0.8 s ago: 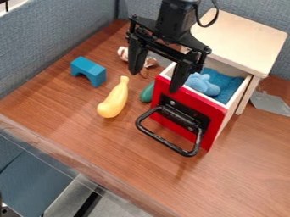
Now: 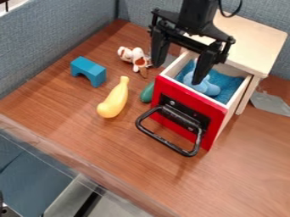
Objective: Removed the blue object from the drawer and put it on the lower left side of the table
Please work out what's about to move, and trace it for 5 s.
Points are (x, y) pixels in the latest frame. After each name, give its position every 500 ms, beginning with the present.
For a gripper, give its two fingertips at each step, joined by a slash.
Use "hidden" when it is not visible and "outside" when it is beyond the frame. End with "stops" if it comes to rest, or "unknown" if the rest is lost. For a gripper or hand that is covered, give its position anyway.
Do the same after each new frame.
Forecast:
blue plush elephant: (199, 82) (199, 82) (199, 82) (199, 82) (199, 82) (199, 82) (199, 82) (199, 82) (199, 83) (198, 62) (181, 48)
black robot gripper: (156, 67)/(195, 84) (158, 73)/(195, 90) (159, 74)/(194, 89) (162, 73)/(198, 87) (165, 77)/(199, 91) (170, 79)/(203, 93) (175, 81)/(206, 93) (179, 83)/(205, 91) (184, 84)/(202, 89) (182, 59)/(201, 63) (165, 42)/(184, 46)

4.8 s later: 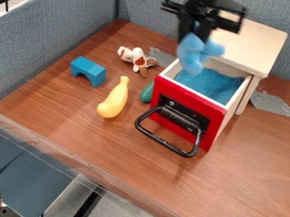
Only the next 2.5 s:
blue plush elephant: (197, 49) (157, 46) (118, 43) (82, 43) (65, 62) (49, 82)
black robot gripper: (181, 43)/(200, 47) (141, 41)/(160, 45) (102, 38)/(120, 42) (66, 39)/(84, 42) (58, 48)/(84, 53) (52, 56)/(89, 64)

